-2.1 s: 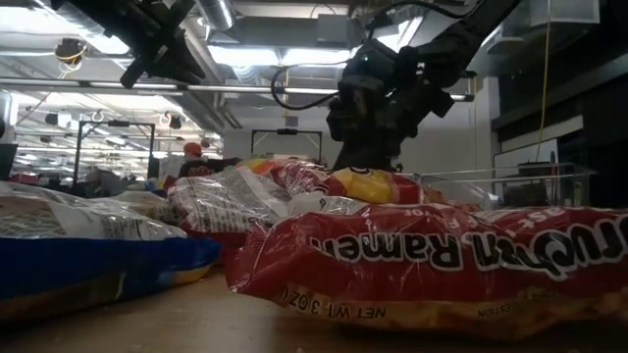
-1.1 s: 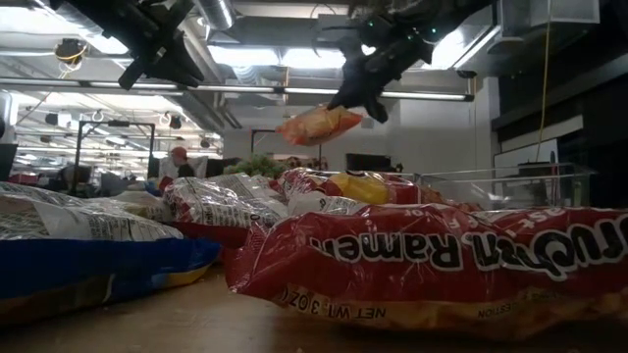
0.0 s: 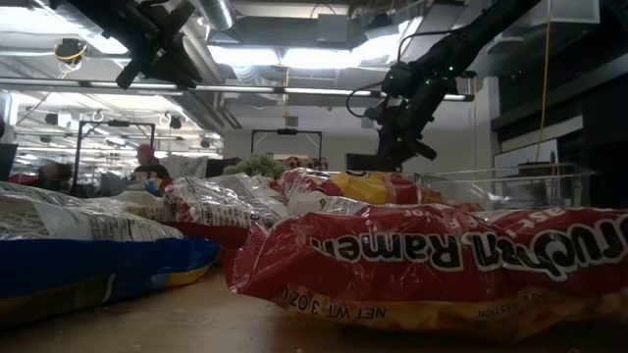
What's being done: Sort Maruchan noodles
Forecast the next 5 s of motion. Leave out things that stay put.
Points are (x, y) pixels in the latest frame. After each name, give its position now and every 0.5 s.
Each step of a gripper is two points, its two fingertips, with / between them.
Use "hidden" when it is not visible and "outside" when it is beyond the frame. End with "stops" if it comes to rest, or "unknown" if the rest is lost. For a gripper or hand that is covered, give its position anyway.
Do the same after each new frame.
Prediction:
orange ramen packet: hidden hidden hidden hidden hidden hidden (256, 127) (304, 132) hidden hidden hidden
robot's right gripper: (374, 168)/(381, 172) (331, 116)/(337, 130) (286, 145)/(281, 145) (263, 205)/(250, 177) (261, 214)/(255, 193) (258, 170)/(258, 170) (266, 80)/(266, 80) (329, 95)/(329, 95) (340, 156)/(340, 156) (328, 163)/(333, 170) (319, 131)/(327, 146)

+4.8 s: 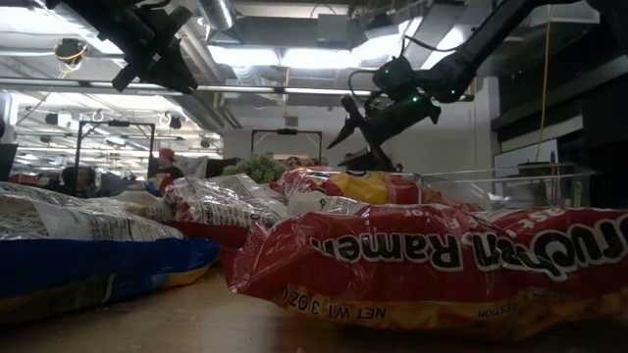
robot's right gripper: (326, 148)/(335, 163) (324, 147)/(331, 153) (320, 167)/(330, 169) (328, 172)/(328, 172) (317, 122)/(318, 122) (309, 174)/(320, 174) (319, 183)/(320, 183) (313, 132)/(313, 132) (323, 141)/(325, 145) (325, 127)/(325, 133) (378, 200)/(384, 208)

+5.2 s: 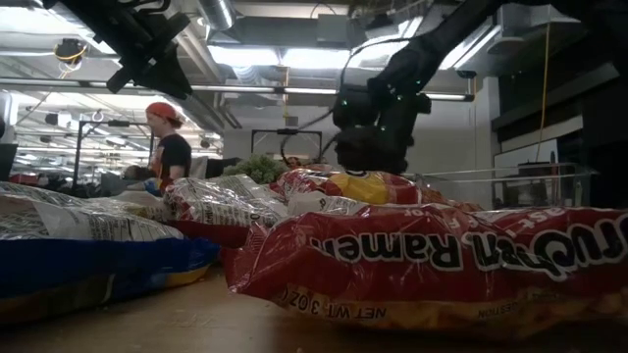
orange ramen packet: hidden hidden hidden hidden hidden hidden (299, 146) (341, 142) (360, 165) (376, 185) (376, 185)
robot's right gripper: (358, 214)/(368, 223) (321, 184)/(332, 195) (319, 193)/(339, 204) (304, 210)/(326, 222) (305, 223)/(307, 225) (295, 180)/(295, 181) (314, 109)/(314, 109) (359, 129)/(359, 129) (378, 161)/(378, 161) (386, 155)/(394, 161) (370, 120)/(376, 132)

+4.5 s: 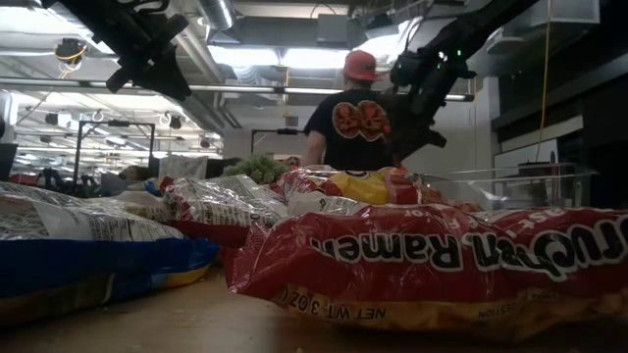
orange ramen packet: hidden hidden hidden hidden hidden (327, 117) (334, 137) (334, 156) (330, 173) (328, 180) (328, 180)
robot's right gripper: (386, 155)/(394, 161) (370, 120)/(376, 132) (329, 170)/(341, 190) (328, 238)/(347, 255) (331, 223)/(331, 224) (332, 125)/(332, 126) (350, 134)/(351, 134) (344, 161)/(344, 160) (340, 159)/(338, 152) (354, 124)/(356, 128) (478, 155)/(470, 173)

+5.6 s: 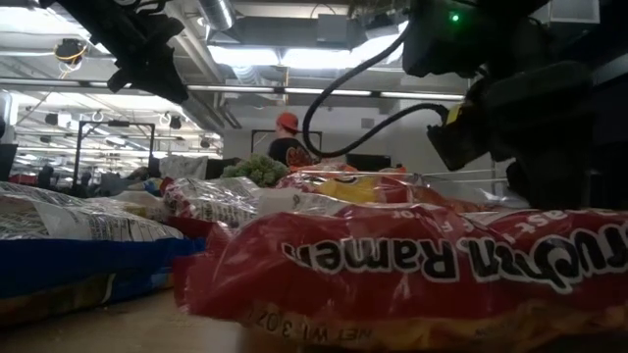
red and yellow ramen packet: (456, 216) (476, 210) (467, 164) (457, 118) (476, 161) (465, 190) (469, 192) (481, 202) stops
robot's right gripper: (565, 239)/(563, 259) (541, 251)/(543, 257) (513, 160)/(516, 166) (465, 118)/(471, 121) (484, 159)/(492, 161) (471, 183)/(489, 186) (454, 156)/(482, 161) (463, 153)/(484, 154) (405, 104)/(418, 122) (391, 158)/(421, 196) (363, 211)/(405, 264)

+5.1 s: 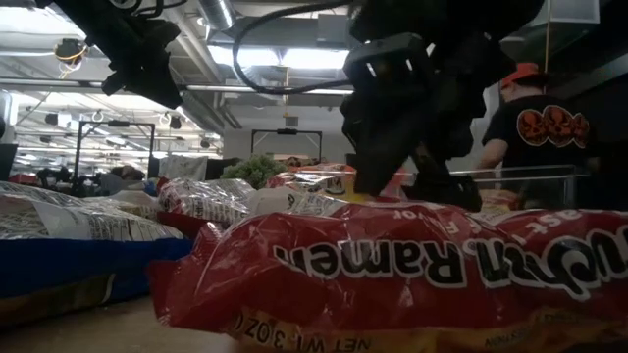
red and yellow ramen packet: (343, 193) (345, 196) (419, 122) (508, 136) (520, 168) (532, 187) (537, 195) (538, 198) (536, 200) (531, 204) (528, 206)
red ramen packet with white label: (218, 211) (202, 213) stops
robot's right gripper: (357, 214)/(398, 262) (375, 221)/(379, 225) (421, 122)/(421, 123) (517, 129)/(518, 129) (536, 157)/(537, 157) (546, 179)/(561, 179) (501, 142)/(530, 144) (517, 161)/(532, 161) (524, 203)/(532, 203) (476, 163)/(480, 164) (480, 208)/(480, 208)

